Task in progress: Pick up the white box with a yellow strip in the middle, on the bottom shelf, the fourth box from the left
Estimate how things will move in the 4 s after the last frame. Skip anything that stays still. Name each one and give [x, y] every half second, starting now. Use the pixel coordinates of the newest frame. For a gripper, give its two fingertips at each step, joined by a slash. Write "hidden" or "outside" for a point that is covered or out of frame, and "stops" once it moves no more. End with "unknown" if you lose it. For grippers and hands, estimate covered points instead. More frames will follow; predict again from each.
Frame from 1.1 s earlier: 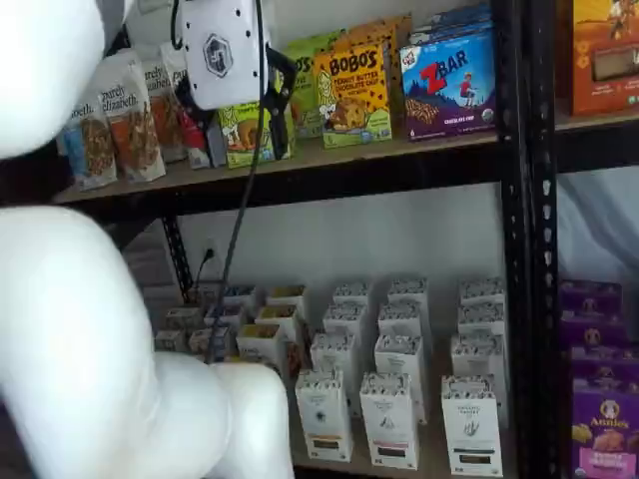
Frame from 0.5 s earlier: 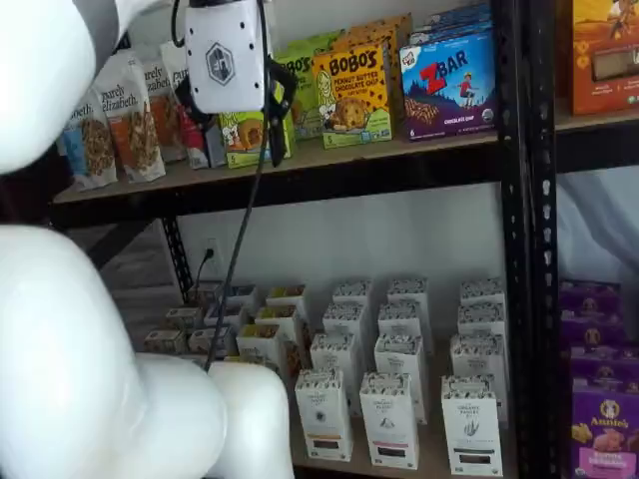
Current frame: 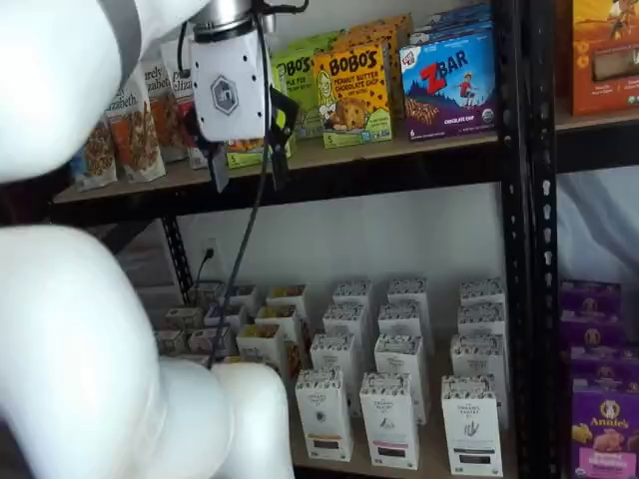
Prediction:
gripper: [224, 181]/[279, 179] [229, 217]/[281, 216] [230, 255]/[278, 252] [235, 262]/[280, 263] [241, 280]/[283, 282] [253, 307]/[293, 308] [261, 335]/[299, 336] [269, 350]/[306, 351] [280, 356]/[316, 357]

